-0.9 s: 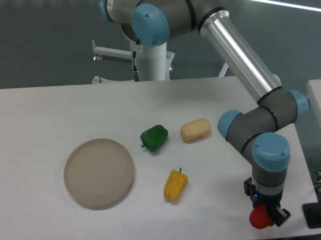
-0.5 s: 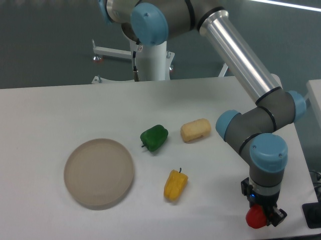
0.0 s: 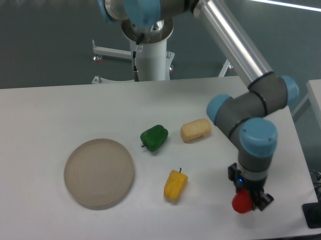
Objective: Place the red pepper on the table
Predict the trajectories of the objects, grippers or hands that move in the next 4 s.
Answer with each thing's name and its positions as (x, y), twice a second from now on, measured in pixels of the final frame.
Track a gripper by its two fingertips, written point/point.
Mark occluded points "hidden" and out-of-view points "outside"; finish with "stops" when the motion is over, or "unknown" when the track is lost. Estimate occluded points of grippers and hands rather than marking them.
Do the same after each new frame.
red pepper: (243, 201) (222, 171) (204, 158) (197, 158) (195, 160) (196, 161) stops
gripper: (252, 206)/(242, 195) (227, 171)/(217, 162) (213, 159)/(202, 152) (203, 160)/(192, 153) (202, 162)/(191, 156) (203, 163)/(192, 156) (203, 164)/(191, 157) (209, 166)/(187, 153) (217, 163)/(193, 150)

